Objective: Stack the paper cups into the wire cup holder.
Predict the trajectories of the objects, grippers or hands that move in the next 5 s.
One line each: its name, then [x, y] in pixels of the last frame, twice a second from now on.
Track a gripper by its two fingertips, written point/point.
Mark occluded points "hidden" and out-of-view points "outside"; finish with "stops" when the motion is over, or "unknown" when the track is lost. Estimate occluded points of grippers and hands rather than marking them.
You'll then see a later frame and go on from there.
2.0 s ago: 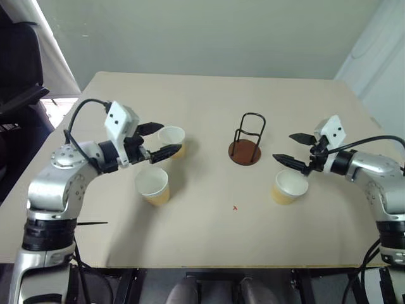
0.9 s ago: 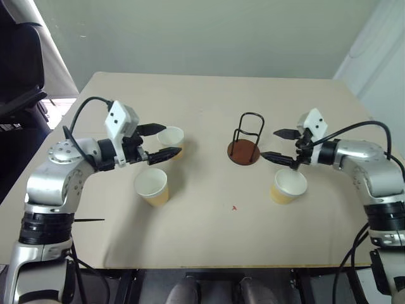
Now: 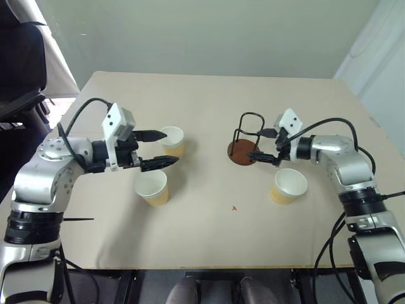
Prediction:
wire cup holder with wooden base: [246, 141] [245, 141] [238, 149] [229, 171] [227, 186] stops
yellow paper cup: [289, 186] [289, 186] [289, 186] [289, 186] [289, 186] hidden [289, 186] [288, 186] [287, 184] [285, 181] [265, 155]
left gripper: [167, 136]/[179, 158] [168, 136]/[180, 159] [176, 146]/[181, 173] [182, 148]/[183, 178] [184, 150]/[185, 182] [184, 151]/[184, 183] [189, 150]/[188, 182] [191, 149]/[190, 181] [188, 149]/[187, 181] [184, 149]/[184, 181] [185, 146]/[185, 177]
right gripper: [256, 132]/[246, 155] [249, 141]/[249, 144] [246, 148]/[246, 152] [238, 169]/[238, 174] [236, 182]/[236, 190] [243, 178]/[242, 202] [278, 177]/[275, 206] [282, 180]/[280, 209] [281, 182]/[279, 203] [284, 184]/[279, 191] [263, 163]/[258, 172]

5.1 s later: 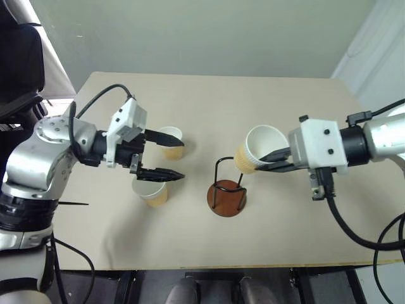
yellow paper cup: [261, 149] [249, 160] [233, 180] [229, 184] [230, 184] stops
yellow paper cup: [171, 143] [171, 143] [171, 143] [171, 143] [171, 142] [170, 141] [169, 141] [165, 138] [186, 128] [211, 121] [228, 135]
left gripper: [185, 145]/[185, 176] [185, 143]/[185, 174] [184, 143]/[185, 174] [174, 131]/[177, 161] [157, 120]/[160, 149] [165, 129]/[165, 155] [169, 135]/[167, 152] [165, 144]/[166, 147] [181, 132]/[184, 138] [202, 122]/[205, 131] [218, 135]/[221, 144]
right gripper: [259, 159]/[254, 168] [247, 170]/[244, 179] [236, 169]/[243, 192] [235, 142]/[237, 175] [235, 121]/[232, 156] [235, 124]/[233, 160] [236, 122]/[234, 159] [237, 120]/[235, 157] [248, 133]/[247, 168] [261, 146]/[261, 179] [267, 145]/[266, 185]

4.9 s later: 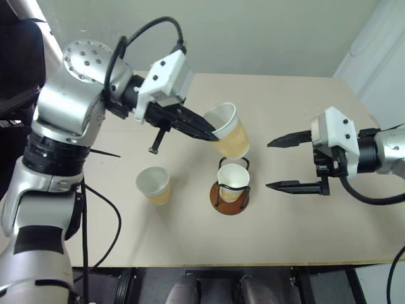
yellow paper cup: [227, 130] [231, 152] [228, 162] [229, 172] [230, 178] stops
yellow paper cup: [154, 186] [154, 186] [154, 186] [154, 186] [154, 186] [154, 186] [154, 186] [154, 186] [154, 186] [156, 183] [166, 168]
left gripper: [216, 130]/[220, 140] [223, 151]/[225, 160] [220, 162]/[221, 170] [227, 162]/[221, 177] [223, 146]/[208, 173] [184, 139]/[173, 168] [164, 175]/[150, 205] [156, 177]/[142, 207] [153, 180]/[140, 210] [154, 182]/[144, 209] [164, 171]/[162, 187]
right gripper: [266, 146]/[265, 185] [271, 144]/[268, 184] [271, 144]/[268, 183] [272, 143]/[268, 183] [272, 143]/[269, 183] [272, 144]/[271, 184] [269, 150]/[276, 194] [267, 152]/[276, 196] [265, 152]/[274, 196] stops

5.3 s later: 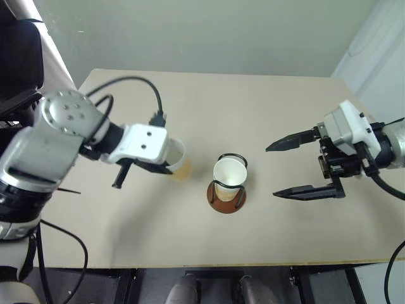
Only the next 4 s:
yellow paper cup: [172, 159] [190, 148] [211, 146] [228, 145] [229, 155] [232, 171] [233, 174] stops
left gripper: [170, 165]/[173, 174] [186, 154]/[190, 163] [205, 151]/[208, 161] [223, 148]/[225, 159] [223, 157]/[225, 167] [230, 167]/[220, 181] [180, 163]/[178, 173] [114, 156]/[128, 158] [59, 167]/[83, 164]
right gripper: [265, 150]/[272, 194] [269, 137]/[273, 180] [276, 126]/[275, 172] [282, 126]/[278, 173] [282, 126]/[278, 174] [282, 126]/[277, 174] [293, 132]/[298, 162] [306, 140]/[323, 147] [327, 148]/[351, 147]

